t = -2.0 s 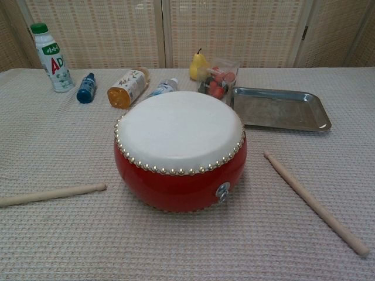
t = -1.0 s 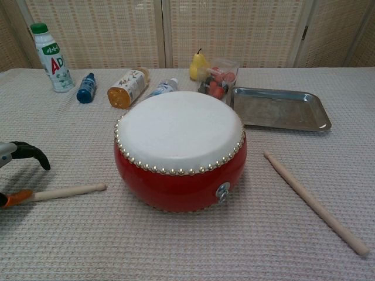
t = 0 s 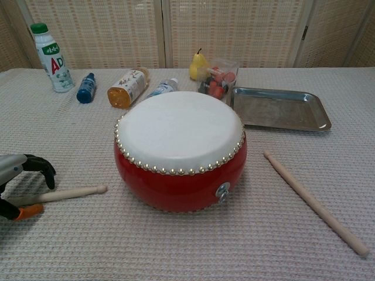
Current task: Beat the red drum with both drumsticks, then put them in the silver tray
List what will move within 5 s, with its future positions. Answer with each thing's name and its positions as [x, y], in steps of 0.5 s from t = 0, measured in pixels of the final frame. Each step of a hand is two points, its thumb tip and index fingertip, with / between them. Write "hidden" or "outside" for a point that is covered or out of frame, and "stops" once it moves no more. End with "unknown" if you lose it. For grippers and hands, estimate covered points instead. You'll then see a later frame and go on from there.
wooden drumstick: [43, 198] [42, 207] [44, 207] [43, 206] [28, 178] hidden hidden hidden hidden hidden hidden
left robot hand: [42, 208]/[52, 187] [41, 215]/[46, 202] [52, 215]/[59, 201] [55, 213]/[61, 200] [38, 182]/[37, 169] [11, 142]/[8, 131] outside [0, 138]/[0, 128] outside [0, 128]/[0, 119] outside

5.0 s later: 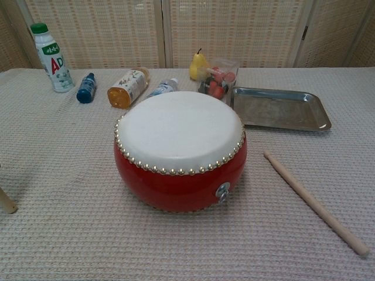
left robot hand: outside [0, 159]/[0, 153] outside outside outside [6, 167]/[2, 163] [8, 174]/[0, 185] outside outside outside outside

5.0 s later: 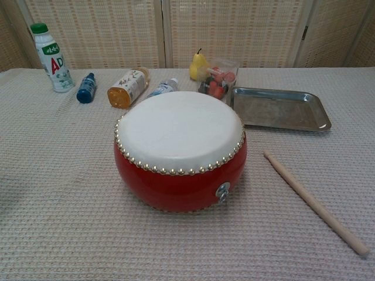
wooden drumstick: hidden [0, 101] [0, 100] [0, 108] [0, 111] [0, 111] [0, 113] [0, 114] [0, 116] [0, 119] [0, 120]
wooden drumstick: [316, 203] [316, 203] [316, 203] [318, 200] [325, 187] [326, 184] [323, 185] [311, 191] [306, 200] stops
right robot hand: outside [360, 199]/[328, 167] [325, 211]/[295, 178] [315, 215]/[275, 162] [333, 191]/[301, 145] [323, 165]/[306, 150] [303, 149]/[291, 162] [284, 173]/[276, 174] [278, 207]/[273, 185] [282, 207]/[279, 189] [280, 205]/[281, 191]

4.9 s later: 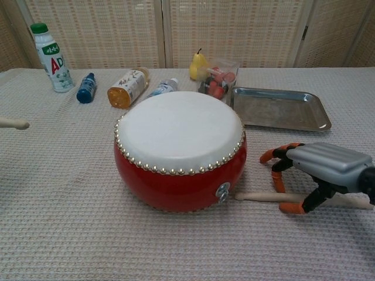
wooden drumstick: [0, 120] [0, 119] [0, 117] [0, 117] [0, 118] [0, 119] [0, 121] [0, 123] [0, 125] [0, 127] [17, 116]
wooden drumstick: [306, 200] [306, 191] [304, 138] [321, 114] [328, 115] [335, 118] [341, 121] [341, 119] [325, 117] [300, 123] [287, 108]
right robot hand: [281, 207]/[282, 193] [279, 196]/[279, 185] [293, 135]/[295, 122] [317, 100]/[317, 100] [322, 91]/[313, 93] [325, 102]/[316, 107] [319, 122]/[316, 131] [305, 138]/[298, 153] [292, 156]/[298, 152] [283, 156]/[304, 152] [289, 132]/[305, 128]

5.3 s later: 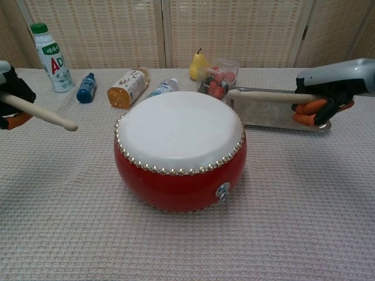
wooden drumstick: [28, 108] [74, 89] [102, 99] [107, 92] [106, 86] [109, 97] [103, 88] [106, 97] [101, 82] [97, 73] [98, 83]
wooden drumstick: [282, 97] [239, 85] [231, 86] [237, 83] [235, 80] [226, 77] [230, 92] [227, 77] [233, 90] [235, 99] [230, 85]
left robot hand: [30, 115]/[18, 113] [75, 96]/[63, 94] [97, 103]/[85, 102] [102, 97]/[91, 96] [102, 92]/[90, 91] [104, 101]/[92, 100] [99, 93]/[87, 92] [101, 102]/[89, 101] [97, 88]/[85, 87] [93, 79]/[82, 79] [95, 89]/[83, 89]
right robot hand: [294, 117]/[305, 111] [257, 99]/[262, 92] [249, 95]/[255, 90] [255, 93]/[260, 88] [253, 91]/[258, 85] [245, 88]/[250, 82] [247, 102]/[253, 97] [245, 89]/[250, 83] [251, 103]/[256, 97] [252, 109]/[257, 103] [246, 95]/[252, 89]

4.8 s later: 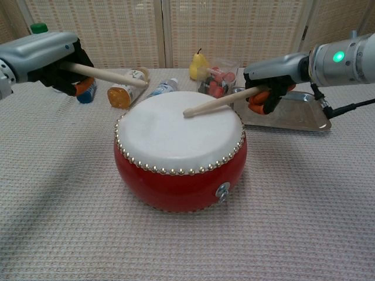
wooden drumstick: [96, 73] [104, 104] [79, 59] [63, 55] [55, 59] [49, 61] [45, 63] [60, 57] [106, 70] [135, 76] [150, 76]
wooden drumstick: [233, 98] [223, 60] [236, 98] [266, 69] [301, 71] [292, 87] [282, 112] stops
left robot hand: [93, 80]/[81, 79] [99, 109]/[87, 108] [80, 68]/[68, 67] [66, 64]/[53, 64] [58, 68]/[45, 68] [53, 70]/[40, 70] [49, 72]/[36, 72] [63, 66]/[50, 66] [102, 77]/[90, 76] [126, 80]/[115, 80] [138, 79]/[127, 78]
right robot hand: [250, 106]/[255, 101] [240, 72]/[247, 67] [251, 109]/[257, 104] [278, 84]/[284, 79] [308, 85]/[315, 80] [296, 102]/[299, 96] [288, 112]/[281, 88] [280, 89]/[270, 65] [252, 62]/[240, 42] [205, 72]/[202, 56] [175, 80]/[178, 63]

